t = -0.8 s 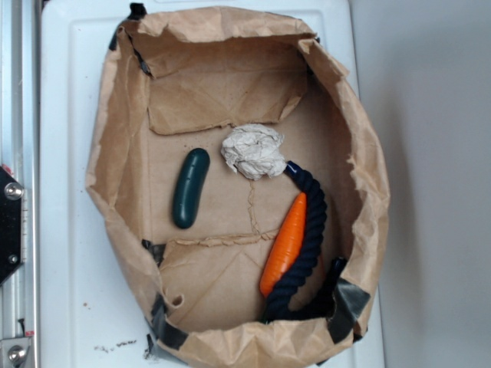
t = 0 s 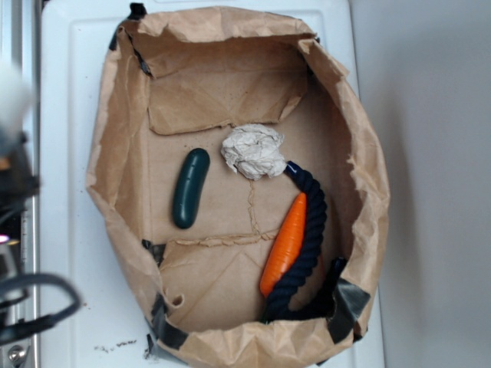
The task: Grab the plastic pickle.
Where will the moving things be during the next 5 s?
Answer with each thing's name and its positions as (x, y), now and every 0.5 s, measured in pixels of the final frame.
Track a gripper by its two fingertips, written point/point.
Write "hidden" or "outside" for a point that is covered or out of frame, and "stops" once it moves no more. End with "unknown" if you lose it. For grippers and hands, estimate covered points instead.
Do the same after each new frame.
robot gripper: outside outside (156, 129)/(239, 237) (163, 137)/(239, 229) (158, 140)/(228, 225) (150, 143)/(214, 223) (142, 146)/(201, 221) (175, 145)/(236, 221) (184, 151)/(245, 229) (176, 164)/(234, 243) (174, 175)/(231, 248)

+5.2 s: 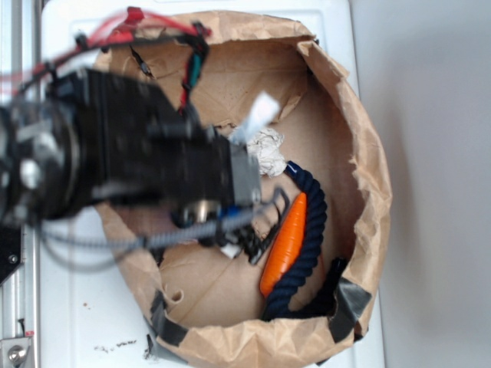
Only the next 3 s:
green plastic pickle: (190, 188) (190, 188) (190, 188) (190, 188) (186, 189) (182, 190) (180, 191)
robot gripper: (170, 180)/(228, 248) (158, 166)/(220, 214) (160, 156)/(218, 197) (161, 177)/(213, 215) (160, 179)/(206, 213) (160, 181)/(199, 211) (160, 182)/(195, 210)

